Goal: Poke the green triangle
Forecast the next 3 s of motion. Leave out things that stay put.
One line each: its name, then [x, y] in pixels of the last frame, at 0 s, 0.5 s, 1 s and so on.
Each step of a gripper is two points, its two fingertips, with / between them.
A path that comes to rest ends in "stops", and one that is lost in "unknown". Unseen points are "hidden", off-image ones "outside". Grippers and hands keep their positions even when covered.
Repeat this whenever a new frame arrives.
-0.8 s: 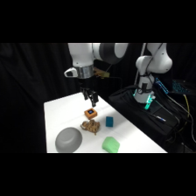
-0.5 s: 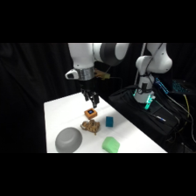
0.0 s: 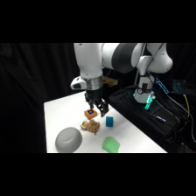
black robot gripper: [92, 109]/[102, 117] [99, 123]/[103, 126] [101, 133]/[104, 136] [103, 140]/[106, 142] [105, 144]/[108, 147] [107, 141]/[111, 144] [108, 134]/[114, 137]

